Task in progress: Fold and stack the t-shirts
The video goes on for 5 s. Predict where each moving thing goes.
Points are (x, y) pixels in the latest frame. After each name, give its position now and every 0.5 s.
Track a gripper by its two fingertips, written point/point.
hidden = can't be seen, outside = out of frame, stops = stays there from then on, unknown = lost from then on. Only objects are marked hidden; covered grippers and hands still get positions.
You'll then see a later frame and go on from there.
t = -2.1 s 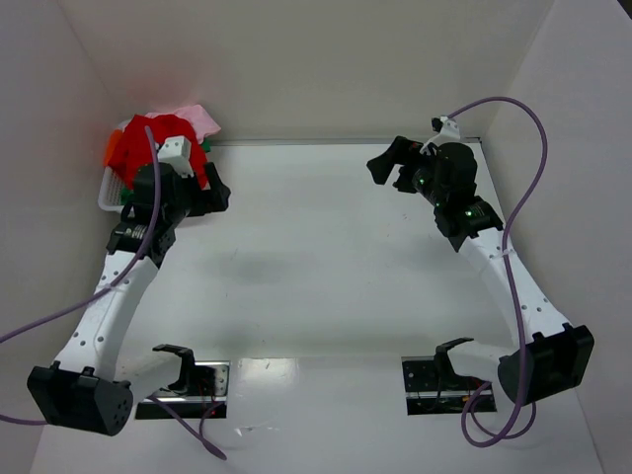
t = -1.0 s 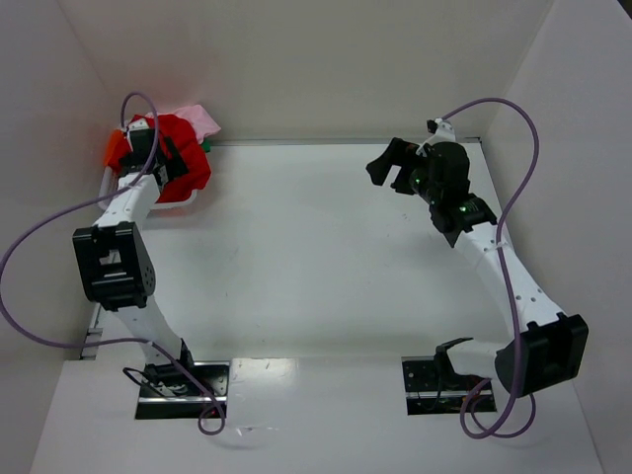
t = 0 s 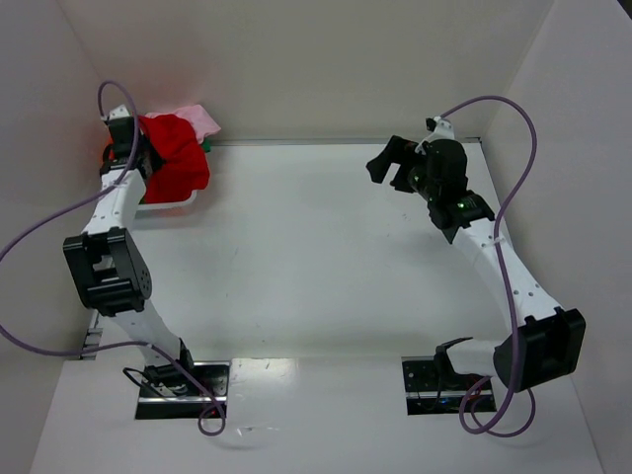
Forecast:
red t-shirt: (163, 158) (175, 150) (226, 157) (309, 189) (323, 245) (306, 226) (286, 214) (272, 212) (272, 216) (269, 215) (267, 213)
robot's left gripper: (155, 161)/(155, 161) (190, 89)/(190, 89) (250, 69)/(250, 69) (270, 73)/(270, 73) (265, 167)/(265, 167) (252, 136)/(252, 136) (247, 102)/(247, 102) (247, 139)/(247, 139) (243, 147)/(243, 147) (236, 146)/(236, 146) (231, 145)/(231, 145)
robot's right gripper: (369, 164)/(398, 171) (366, 148)/(395, 154) (356, 160)/(380, 158) (337, 178)/(358, 170) (343, 180)/(366, 178) (344, 200)/(372, 203) (342, 216)/(369, 221) (327, 224)/(354, 229) (319, 223)/(343, 227) (317, 226)/(336, 229) (321, 226)/(321, 226)

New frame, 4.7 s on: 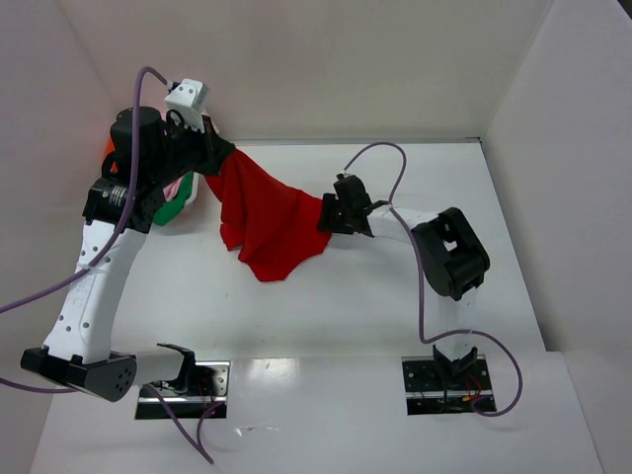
red t-shirt: (269, 215) (267, 211) (303, 157) (325, 152) (326, 170) (327, 181) (334, 191) (330, 197) (320, 208) (316, 231) (320, 267)
robot's left gripper: (234, 145)/(234, 145) (223, 142)/(223, 142) (190, 127)/(190, 127) (162, 109)/(162, 109) (155, 132)/(155, 132) (145, 142)/(145, 142) (169, 167)/(169, 167) (169, 167)/(169, 167) (164, 170)/(164, 170) (127, 171)/(127, 171) (226, 208)/(226, 208)
robot's right gripper: (318, 227)/(331, 229) (326, 214)/(326, 214) (436, 88)/(436, 88) (483, 86)/(483, 86) (499, 102)/(499, 102) (490, 113)/(490, 113) (495, 122)/(495, 122) (489, 127)/(489, 127) (476, 152)/(476, 152) (498, 169)/(498, 169) (430, 217)/(430, 217)

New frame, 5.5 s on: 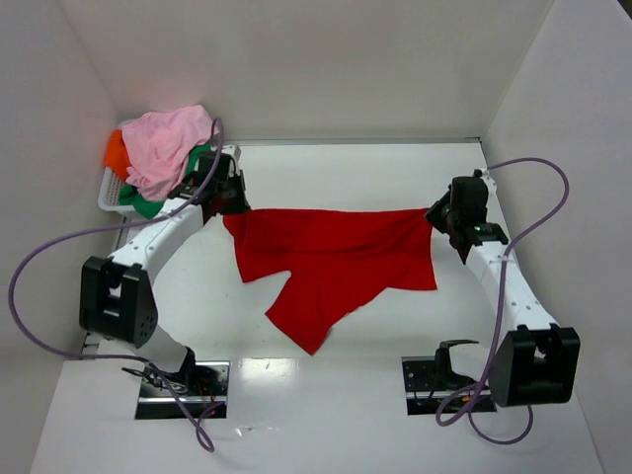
red t-shirt: (325, 263) (327, 248) stops
robot's left gripper: (248, 206)/(248, 206) (249, 169)/(249, 169) (244, 176)/(268, 168) (237, 210)/(262, 203) (233, 209)/(259, 203) (231, 218)/(257, 212) (229, 226)/(255, 219) (227, 225)/(254, 218) (230, 230)/(255, 222) (242, 255)/(265, 245) (240, 264)/(261, 256)
robot's right gripper: (430, 212)/(430, 212) (426, 189)/(426, 189) (412, 179)/(431, 196) (400, 209)/(416, 222) (388, 238)/(404, 249) (402, 253)/(416, 263) (433, 262)/(444, 276) (435, 270)/(443, 283) (438, 273)/(438, 273) (436, 271)/(436, 271) (435, 268)/(435, 268)

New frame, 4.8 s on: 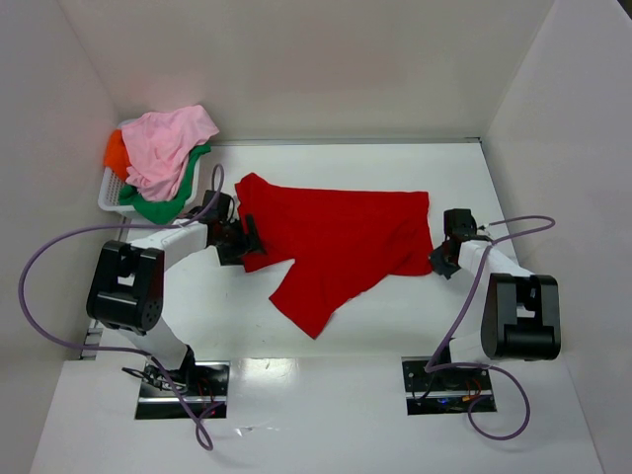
red t-shirt: (329, 244) (329, 244) (329, 244) (327, 236) (320, 180) (313, 157) (309, 232) (317, 235) (321, 198) (316, 172) (314, 204)
robot's left gripper: (244, 262)/(265, 253) (241, 263)/(258, 257) (247, 266)/(256, 263) (250, 262)/(250, 262) (216, 116)/(216, 116) (185, 100)/(185, 100) (232, 199)/(232, 199) (236, 211)/(236, 211) (215, 141)/(215, 141) (179, 111)/(179, 111) (219, 204)/(219, 204)
robot's right gripper: (435, 268)/(435, 268) (434, 269)/(434, 269) (434, 269)/(434, 269) (436, 259)/(436, 259) (481, 114)/(481, 114) (509, 103)/(509, 103) (445, 195)/(445, 195) (439, 214)/(439, 214) (456, 154)/(456, 154) (492, 102)/(492, 102) (449, 188)/(449, 188)

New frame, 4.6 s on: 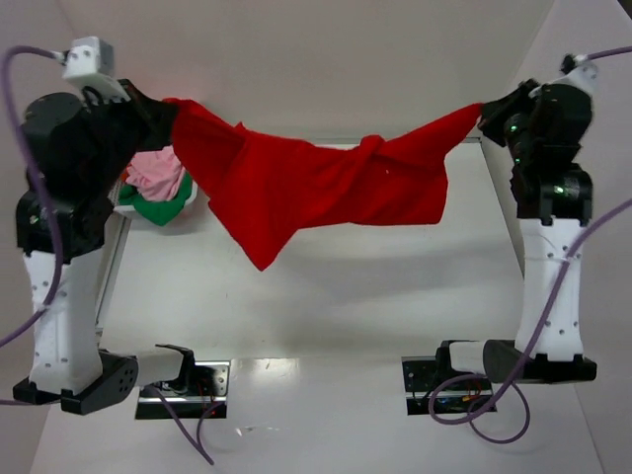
red t-shirt: (311, 180) (315, 212) (316, 215) (309, 170) (308, 233) (322, 229) (312, 219) (300, 232) (311, 253) (302, 194) (301, 210)
robot's left gripper: (184, 110)/(184, 110) (220, 212)/(220, 212) (217, 178)/(217, 178) (218, 155)/(218, 155) (228, 219)/(228, 219) (235, 231)/(235, 231) (151, 149)/(151, 149) (228, 245)/(228, 245) (206, 193)/(206, 193) (134, 134)/(134, 134) (101, 163)/(101, 163)
robot's right gripper: (481, 108)/(481, 108) (445, 188)/(445, 188) (430, 168)/(430, 168) (441, 137)/(441, 137) (438, 192)/(438, 192) (426, 211)/(426, 211) (508, 107)/(508, 107) (418, 221)/(418, 221) (441, 165)/(441, 165) (505, 95)/(505, 95) (537, 125)/(537, 125)

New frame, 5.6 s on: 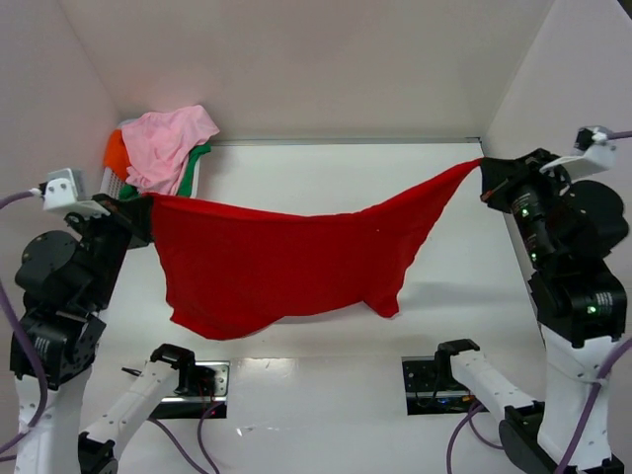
red t-shirt: (296, 264) (302, 251) (325, 195) (368, 172) (388, 255) (371, 307) (352, 294) (340, 268) (327, 241) (319, 231) (314, 227)
robot's left gripper: (151, 193)/(151, 193) (179, 174)/(179, 174) (176, 115)/(176, 115) (164, 141)/(164, 141) (133, 211)/(133, 211) (120, 209)/(120, 209) (198, 214)/(198, 214) (224, 208)/(224, 208) (229, 154)/(229, 154) (220, 150)/(220, 150) (221, 157)/(221, 157)
robot's right gripper: (483, 156)/(483, 156) (448, 163)/(448, 163) (492, 67)/(492, 67) (595, 7)/(595, 7) outside outside (458, 106)/(458, 106) (432, 115)/(432, 115) (410, 100)/(410, 100) (401, 101)/(401, 101) (400, 114)/(400, 114)

